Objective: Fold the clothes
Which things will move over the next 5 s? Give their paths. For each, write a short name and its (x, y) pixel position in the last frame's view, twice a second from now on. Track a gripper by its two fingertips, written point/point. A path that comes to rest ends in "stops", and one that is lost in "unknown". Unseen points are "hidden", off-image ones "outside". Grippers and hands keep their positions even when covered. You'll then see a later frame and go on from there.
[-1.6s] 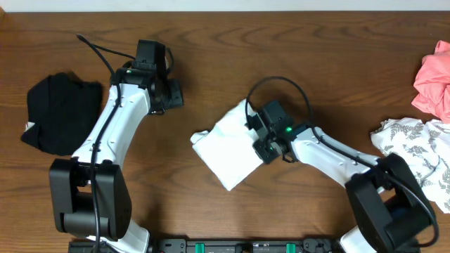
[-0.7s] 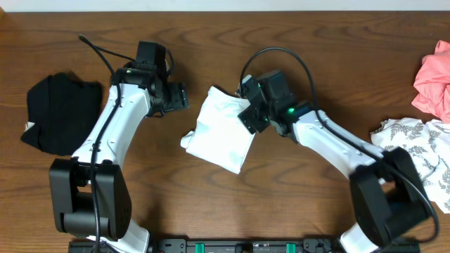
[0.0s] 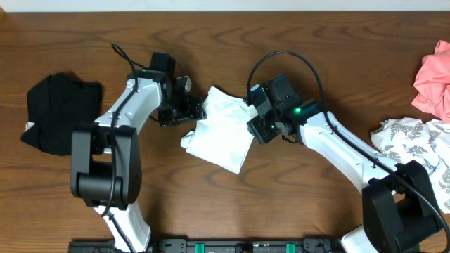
robot's left gripper: (183, 121)/(207, 118) (197, 129)/(220, 128) (193, 130)/(217, 129) (196, 131)/(219, 130) (209, 137)/(222, 138) (212, 138)/(214, 138) (205, 137)/(215, 138) (193, 134)/(216, 136) (185, 128)/(211, 128) (186, 115)/(213, 116) (161, 108)/(189, 104)
robot's right gripper: (249, 130)/(264, 119) (246, 132)/(262, 121) (244, 137)/(258, 127) (241, 136)/(254, 126) (240, 135)/(254, 125) (240, 136)/(254, 125) (240, 136)/(254, 125) (249, 138)/(265, 128) (256, 134)/(272, 125) (232, 116)/(247, 106) (218, 127)/(231, 117)

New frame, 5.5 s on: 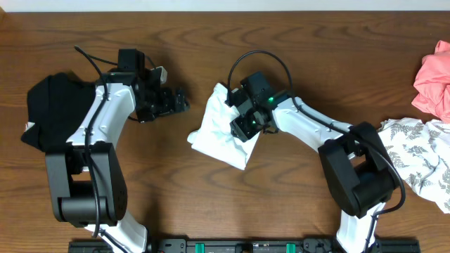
folded white garment: (226, 129) (226, 128) (226, 128) (227, 128) (228, 128) (227, 128) (228, 128) (229, 127) (230, 124) (230, 124) (204, 103)
robot's left gripper: (162, 112)/(189, 106) (184, 121)/(209, 116) (196, 133)/(217, 123) (201, 138)/(213, 133) (207, 136)/(208, 135) (194, 141)/(214, 130) (194, 151)/(214, 136) (204, 141)/(221, 124) (205, 132)/(212, 126) (207, 127)/(208, 126) (172, 105)/(173, 105)
robot's right gripper: (234, 134)/(247, 124) (235, 134)/(248, 124) (235, 134)/(249, 124) (236, 135)/(249, 124) (236, 135)/(249, 124) (236, 135)/(249, 124) (236, 135)/(250, 124) (236, 135)/(250, 124) (238, 135)/(252, 124) (238, 134)/(252, 123) (252, 114)/(270, 102)

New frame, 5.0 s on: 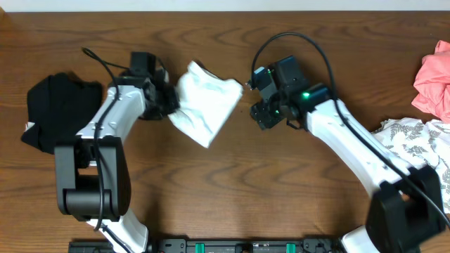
folded white garment: (204, 103) (161, 99) (117, 96) (74, 92) (84, 86) (72, 82) (64, 95) (47, 105) (47, 111) (47, 115) (46, 116)
robot's left gripper: (172, 105)/(173, 105) (116, 72)/(118, 72) (65, 86)/(67, 85) (52, 106)/(53, 105) (69, 89)/(70, 88) (58, 87)/(59, 86) (43, 104)/(45, 102) (18, 122)/(20, 120) (15, 137)/(29, 123) outside/(12, 136) (2, 116)/(3, 116)
robot's right gripper: (252, 114)/(270, 102) (256, 115)/(274, 103) (257, 116)/(275, 104) (257, 116)/(276, 103) stops

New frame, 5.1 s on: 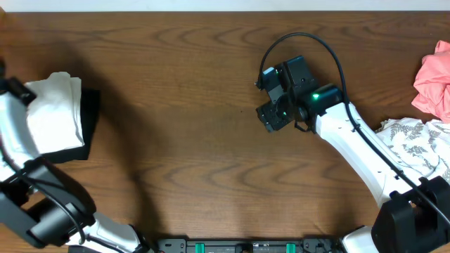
folded white garment: (46, 116) (46, 116) (59, 111) (71, 107) (84, 102) stops
folded black garment: (59, 122) (59, 122) (70, 118) (80, 114) (91, 110) (90, 110) (90, 110) (89, 110) (90, 110) (93, 109) (94, 109)
robot's left gripper: (10, 105)/(10, 105) (11, 97)/(12, 97) (31, 115)/(32, 115) (74, 98)/(75, 98) (60, 97)/(74, 95) (49, 95)/(64, 92) (55, 115)/(67, 113) (41, 97)/(55, 94) (57, 80)/(70, 80) (72, 81)/(91, 85) (57, 59)/(95, 61)
robot's right gripper: (259, 117)/(279, 104) (261, 120)/(281, 107) (261, 121)/(281, 109) (261, 121)/(281, 109) (261, 119)/(281, 107) (260, 118)/(280, 106) (260, 119)/(280, 106) (260, 119)/(280, 106) (260, 119)/(280, 106) (260, 118)/(280, 106) (252, 96)/(282, 83)

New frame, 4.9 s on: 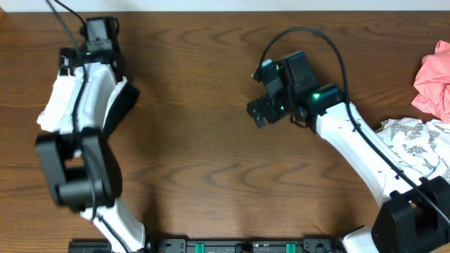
robot's left gripper: (60, 64)/(96, 68) (87, 75)/(122, 68) (83, 89)/(120, 80) (98, 125)/(137, 121) (100, 127)/(139, 123) (100, 127)/(139, 123) (101, 127)/(139, 123) (101, 127)/(139, 123) (101, 127)/(139, 123) (101, 127)/(139, 123) (109, 126)/(149, 126)
robot's right gripper: (249, 107)/(277, 91) (299, 77)/(332, 76) (325, 89)/(362, 91) (331, 139)/(370, 140) (328, 152)/(366, 153) (332, 164)/(372, 164) (326, 151)/(365, 148) (320, 144)/(359, 137) stops

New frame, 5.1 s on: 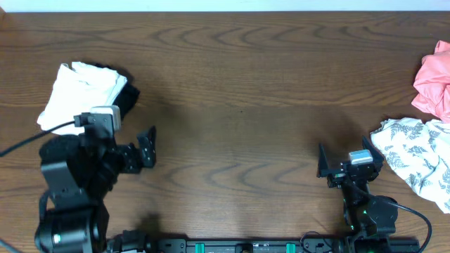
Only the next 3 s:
robot's left gripper: (113, 126)/(154, 129) (121, 150)/(162, 157) (121, 138)/(162, 144) (120, 134)/(161, 140) (121, 142)/(160, 144) stops

